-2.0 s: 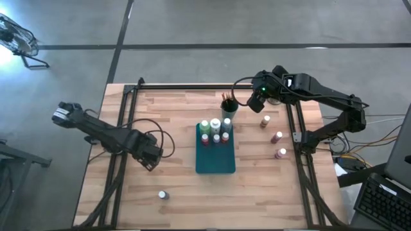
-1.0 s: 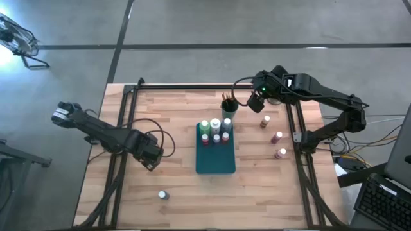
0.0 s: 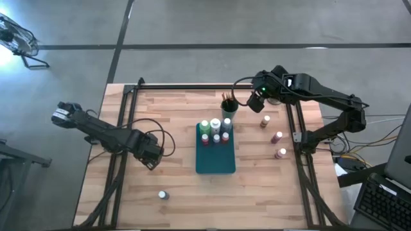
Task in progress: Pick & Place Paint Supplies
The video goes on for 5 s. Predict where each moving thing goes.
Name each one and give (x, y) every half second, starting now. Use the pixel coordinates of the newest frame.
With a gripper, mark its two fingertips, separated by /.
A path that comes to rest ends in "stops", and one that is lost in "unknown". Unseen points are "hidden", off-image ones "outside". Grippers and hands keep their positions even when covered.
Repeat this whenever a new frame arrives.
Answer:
robot's left gripper: (142, 153)/(147, 158) (143, 153)/(146, 157) (145, 154)/(148, 158) (149, 154)/(150, 159) (149, 152)/(152, 157) (152, 150)/(157, 153) (161, 149)/(166, 151) (176, 146)/(181, 149) (193, 142)/(197, 146) (196, 142)/(200, 145) (199, 142)/(203, 145)

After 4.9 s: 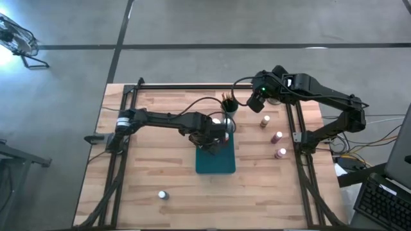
robot's left gripper: (199, 142)/(204, 145) (197, 143)/(201, 146) (197, 143)/(201, 146) (197, 142)/(202, 146) (198, 142)/(203, 146) (196, 141)/(201, 145) (195, 140)/(202, 145) (193, 139)/(200, 144) (183, 138)/(189, 144) (178, 142)/(184, 149) (176, 144)/(184, 150)

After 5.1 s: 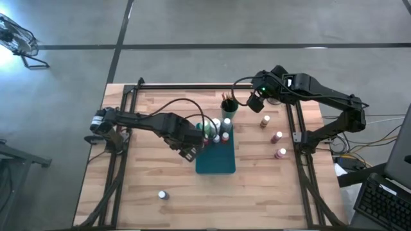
robot's left gripper: (176, 144)/(184, 150) (184, 143)/(190, 150) (184, 140)/(189, 149) (170, 147)/(176, 155) (170, 149)/(175, 157) (170, 149)/(175, 158) (169, 149)/(175, 158) (164, 162)/(167, 172) (157, 172)/(162, 181) (156, 188)/(165, 192) (154, 187)/(163, 189)

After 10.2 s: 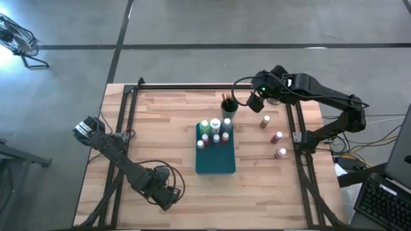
robot's left gripper: (158, 191)/(168, 195) (157, 193)/(167, 197) (158, 192)/(168, 196) (159, 193)/(167, 195) (159, 193)/(166, 195) (160, 193)/(165, 194) (160, 191)/(165, 193) (160, 189)/(165, 191) (164, 183)/(169, 185) (170, 172)/(175, 174) (182, 154)/(187, 157)

